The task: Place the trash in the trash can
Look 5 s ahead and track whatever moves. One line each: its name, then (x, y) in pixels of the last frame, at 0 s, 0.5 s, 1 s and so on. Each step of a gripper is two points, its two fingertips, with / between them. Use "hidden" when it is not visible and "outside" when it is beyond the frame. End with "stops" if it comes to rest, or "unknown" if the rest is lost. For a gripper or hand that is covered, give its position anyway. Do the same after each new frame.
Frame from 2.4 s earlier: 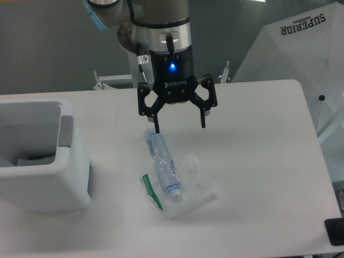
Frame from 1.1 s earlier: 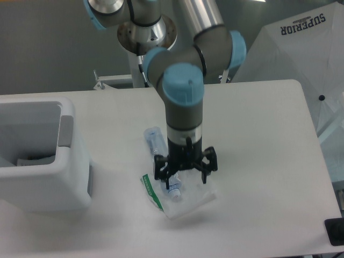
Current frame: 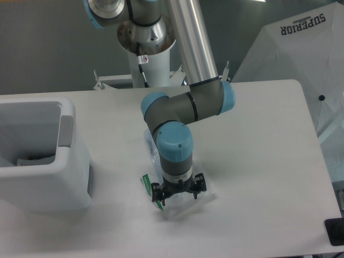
clear plastic bottle: (162, 163) (162, 163) (162, 163) (162, 163) (162, 163) (162, 163) (162, 163) (164, 166) (159, 171) (149, 158) (119, 149)
gripper: (195, 196)/(166, 202) (189, 196)/(161, 202) (189, 196)/(165, 202) (186, 197)/(167, 202) (187, 196)/(168, 201) (185, 196)/(169, 200) (179, 194)/(171, 196) (185, 203)/(176, 205) (182, 212)/(171, 213) (174, 195)/(159, 196) (139, 168)/(121, 168)

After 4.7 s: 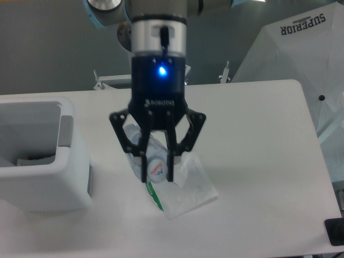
clear plastic bottle: (145, 152) (98, 146) (50, 140) (23, 136) (22, 137) (23, 141) (24, 143) stops
gripper: (165, 178)/(149, 178) (113, 166)/(95, 165) (27, 164)/(9, 161) outside outside (17, 159)/outside (129, 172)/(82, 170) (209, 169)/(174, 176) (223, 175)/(194, 185) (229, 187)/(203, 195) (231, 188)/(205, 195)

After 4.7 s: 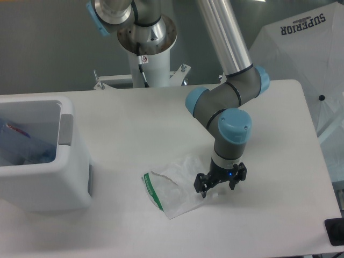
white plastic bag with green stripe: (181, 187) (181, 187) (181, 187) (181, 187) (180, 187) (178, 187) (179, 183) (179, 180) (190, 171) (179, 157) (114, 135)
gripper: (231, 188)/(205, 195) (230, 187)/(204, 194) (227, 187)/(201, 193) (220, 189)/(194, 194) (217, 189)/(194, 194) (213, 190)/(193, 194) (206, 191)/(197, 193) (198, 184)/(198, 184) (203, 167)/(203, 167) (202, 148)/(202, 148) (140, 110)/(140, 110)

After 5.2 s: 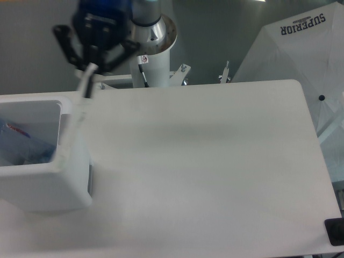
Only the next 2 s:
white plastic bag with green stripe: (73, 123) (30, 112) (23, 109) (28, 125) (34, 141)
gripper: (83, 95)/(83, 95) (22, 91)/(22, 91) (4, 93)/(4, 93) (12, 119)/(12, 119) (19, 130)/(8, 119)

